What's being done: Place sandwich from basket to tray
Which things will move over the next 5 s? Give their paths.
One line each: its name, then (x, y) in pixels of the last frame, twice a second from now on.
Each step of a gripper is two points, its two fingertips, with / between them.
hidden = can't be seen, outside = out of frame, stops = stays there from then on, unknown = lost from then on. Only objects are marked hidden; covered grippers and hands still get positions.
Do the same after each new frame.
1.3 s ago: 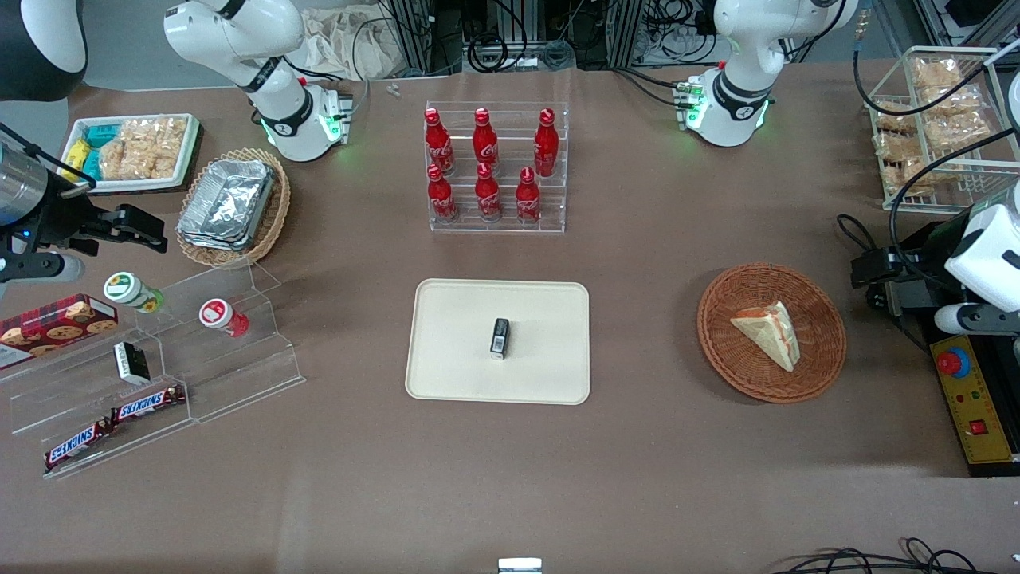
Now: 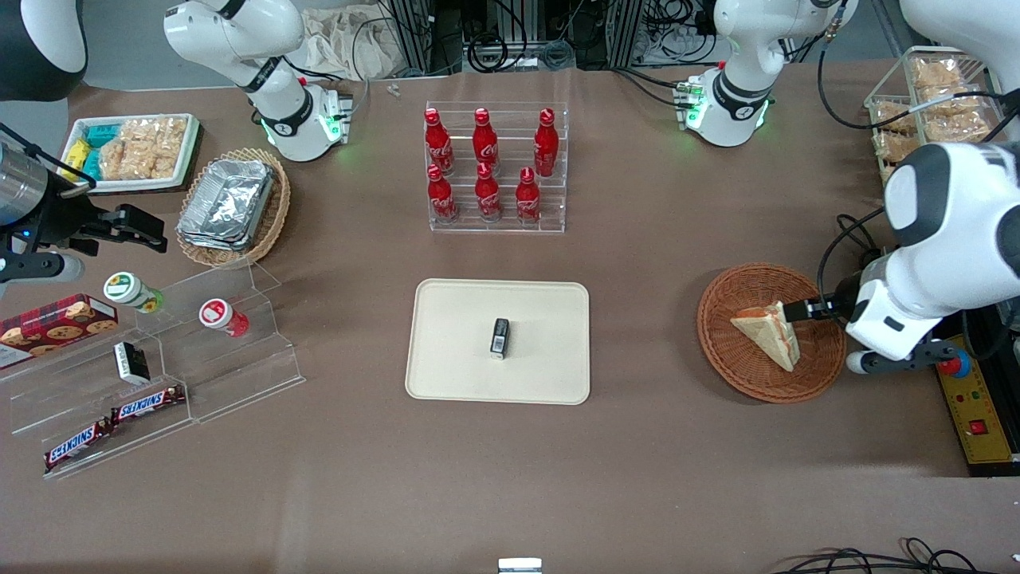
triangular wrapped sandwich: (770, 333) (770, 333) (770, 333) (772, 330) (776, 324) (784, 311) (730, 309) (613, 321) hidden hidden hidden
gripper: (790, 324)/(840, 315) (771, 336)/(810, 316) (766, 341)/(800, 318) (763, 338)/(790, 319) (776, 323)/(787, 315) (794, 297)/(802, 293) (736, 288)/(745, 285) (603, 285)/(611, 285) (570, 314)/(577, 315) (555, 323)/(578, 324) (594, 327)/(642, 329)

